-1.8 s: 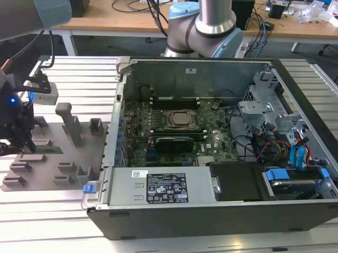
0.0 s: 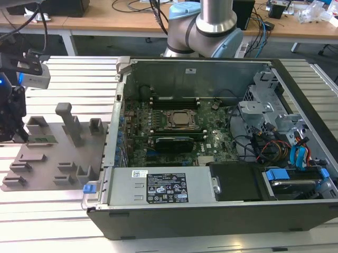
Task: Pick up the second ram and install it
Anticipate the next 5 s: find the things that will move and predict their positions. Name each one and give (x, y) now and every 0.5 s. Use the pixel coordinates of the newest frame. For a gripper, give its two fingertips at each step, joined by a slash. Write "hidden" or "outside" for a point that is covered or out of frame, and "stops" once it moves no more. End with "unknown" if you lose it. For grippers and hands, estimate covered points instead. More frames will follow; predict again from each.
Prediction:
green RAM stick: (22, 139) (18, 134) (14, 128) (9, 121) (4, 112) (0, 105) (0, 100) (17, 98) (39, 98) (60, 98) (74, 98)
gripper: (26, 139)/(25, 140) (22, 133)/(21, 134) (18, 127)/(17, 129) (13, 119)/(12, 121) (7, 111)/(6, 113) (0, 102)/outside outside (17, 97)/(16, 98) (43, 97)/(42, 98) (65, 97)/(65, 98) (80, 97)/(79, 98)

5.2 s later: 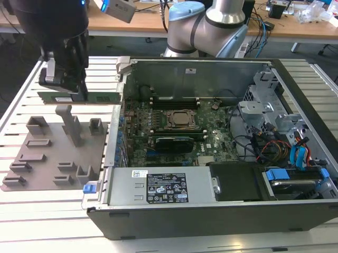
green RAM stick: (80, 98) (97, 98) (115, 98) (131, 98) (149, 97) (166, 96) (184, 96) (191, 95) (193, 97) (192, 100) (191, 103)
gripper: (85, 97)/(84, 98) (99, 97)/(99, 98) (117, 96)/(117, 98) (134, 96)/(133, 98) (149, 96)/(148, 98) (169, 95)/(169, 96) (186, 95)/(186, 96) (194, 94)/(194, 95) (194, 94)/(194, 95) (193, 98)/(193, 100) (192, 103)/(192, 105)

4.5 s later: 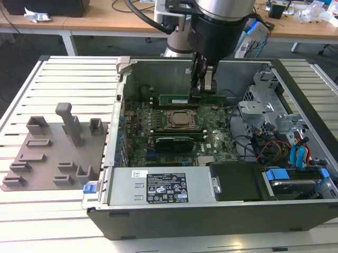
green RAM stick: (192, 100) (191, 103) (189, 107) (188, 110) (187, 113) (184, 113) (182, 112) (179, 111) (178, 113) (177, 118) (177, 123)
gripper: (193, 98)/(193, 100) (192, 103)/(192, 105) (191, 110)/(191, 112) (188, 113)/(188, 114) (187, 113)/(187, 114) (183, 112)/(183, 113) (180, 112)/(180, 113) (179, 110)/(179, 111) (177, 112)/(177, 113) (177, 117)/(177, 118) (177, 121)/(177, 122)

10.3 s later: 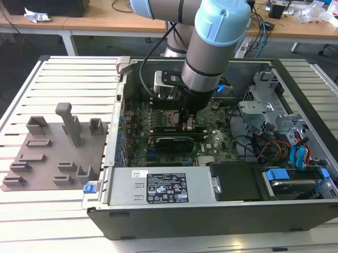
gripper: (180, 129)/(180, 130) (180, 128)/(180, 129) (180, 128)/(180, 129) (180, 129)/(180, 130) (180, 128)/(180, 129) (180, 128)/(180, 129) (180, 129)/(180, 130) (180, 130)/(180, 131) (180, 126)/(180, 129) (181, 117)/(181, 117) (181, 116)/(181, 116)

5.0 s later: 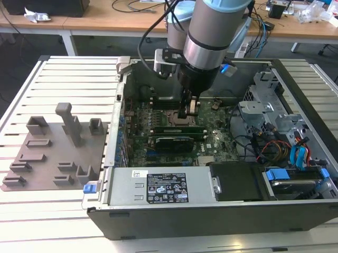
gripper: (181, 116)/(181, 116) (182, 116)/(182, 116) (187, 116)/(187, 116) (192, 120)/(192, 120) (199, 124)/(199, 124) (199, 126)/(199, 126) (199, 128)/(199, 128) (193, 125)/(193, 125) (181, 126)/(181, 126) (167, 127)/(167, 127) (164, 128)/(164, 128)

